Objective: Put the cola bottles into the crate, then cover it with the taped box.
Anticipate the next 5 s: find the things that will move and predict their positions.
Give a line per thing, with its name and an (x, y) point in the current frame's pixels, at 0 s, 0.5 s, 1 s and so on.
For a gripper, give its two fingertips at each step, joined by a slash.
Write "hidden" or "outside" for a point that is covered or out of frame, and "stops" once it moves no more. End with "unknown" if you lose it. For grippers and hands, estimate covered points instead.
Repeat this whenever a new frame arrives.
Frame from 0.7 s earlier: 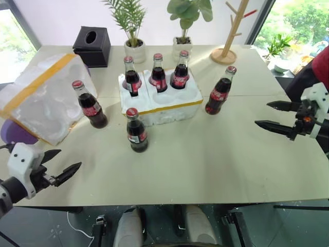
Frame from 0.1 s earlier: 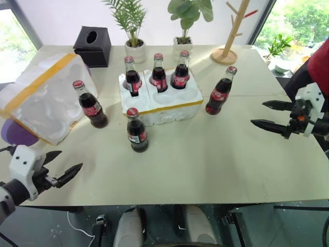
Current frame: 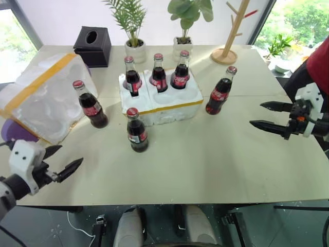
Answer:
glass cola bottle: (91, 105) (91, 105) (91, 105) (108, 89) (126, 80) (132, 91) (132, 96) stops
glass cola bottle: (137, 131) (137, 131) (137, 131) (137, 131) (137, 131) (137, 131) (137, 131) (142, 120) (156, 92) (169, 63) (163, 86)
left gripper: (63, 146)/(84, 158) (76, 123)/(95, 133) (88, 101)/(106, 107) (111, 86)/(125, 95) (131, 81)/(143, 90) (127, 86)/(139, 99) (106, 93)/(116, 114) (97, 113)/(104, 138) (104, 109)/(111, 133) (111, 104)/(118, 128) (117, 101)/(125, 125)
right gripper: (260, 105)/(249, 121) (242, 107)/(236, 129) (224, 110)/(223, 137) (224, 110)/(220, 134) (224, 112)/(218, 134) (214, 112)/(207, 135) (177, 113)/(171, 137) (147, 109)/(140, 130) (155, 86)/(148, 103) (163, 64)/(156, 76) (159, 83)/(149, 95)

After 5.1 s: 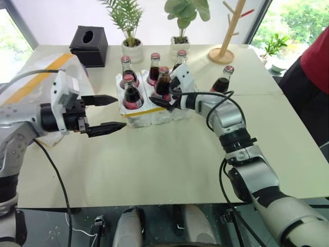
glass cola bottle: (220, 92) (220, 92) (220, 92) (218, 89) (204, 88) (189, 88) (184, 87) stops
white foam box with yellow tape: (45, 98) (45, 98) (45, 98) (45, 98) (45, 98) (45, 98) (45, 98) (45, 98) (45, 98) (69, 86) (129, 56)
left gripper: (118, 100)/(126, 124) (141, 99)/(147, 125) (150, 96)/(156, 122) (148, 97)/(155, 123) (140, 97)/(148, 122) (132, 96)/(141, 122) (60, 101)/(75, 127) outside (3, 116)/(20, 138) (25, 96)/(40, 116) (83, 51)/(90, 66)
right gripper: (159, 85)/(149, 98) (221, 85)/(204, 100) (229, 93)/(212, 99) (221, 82)/(206, 89) (205, 82)/(192, 91) (190, 82)/(178, 92) (212, 67)/(202, 84) (228, 56)/(222, 78) (229, 49)/(223, 74) (236, 50)/(228, 75) (244, 62)/(235, 82)

